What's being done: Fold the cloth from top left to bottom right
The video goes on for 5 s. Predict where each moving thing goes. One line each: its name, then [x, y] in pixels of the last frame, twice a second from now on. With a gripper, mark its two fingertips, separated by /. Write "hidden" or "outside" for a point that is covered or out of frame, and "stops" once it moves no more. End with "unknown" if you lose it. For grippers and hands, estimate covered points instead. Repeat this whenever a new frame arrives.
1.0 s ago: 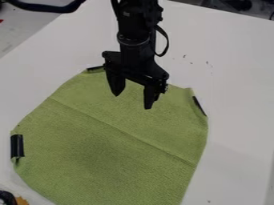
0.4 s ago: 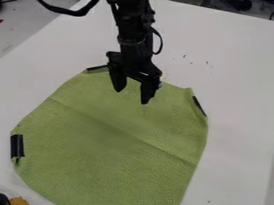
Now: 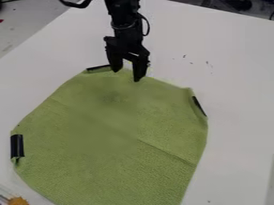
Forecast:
green cloth with black taped corners: [111, 141] [111, 141] [111, 141] [111, 141] [111, 141] [111, 139] [111, 122] [114, 125] [116, 132] stops
black robot gripper: [116, 72]/[137, 81] [110, 55]/[129, 65] [100, 62]/[119, 71] [99, 66]/[118, 74] [100, 67]/[112, 73] [104, 68]/[110, 70] [106, 50]/[110, 51] [118, 59]/[122, 60] [130, 91]/[134, 92] [135, 110]/[148, 117] [139, 110]/[167, 125]

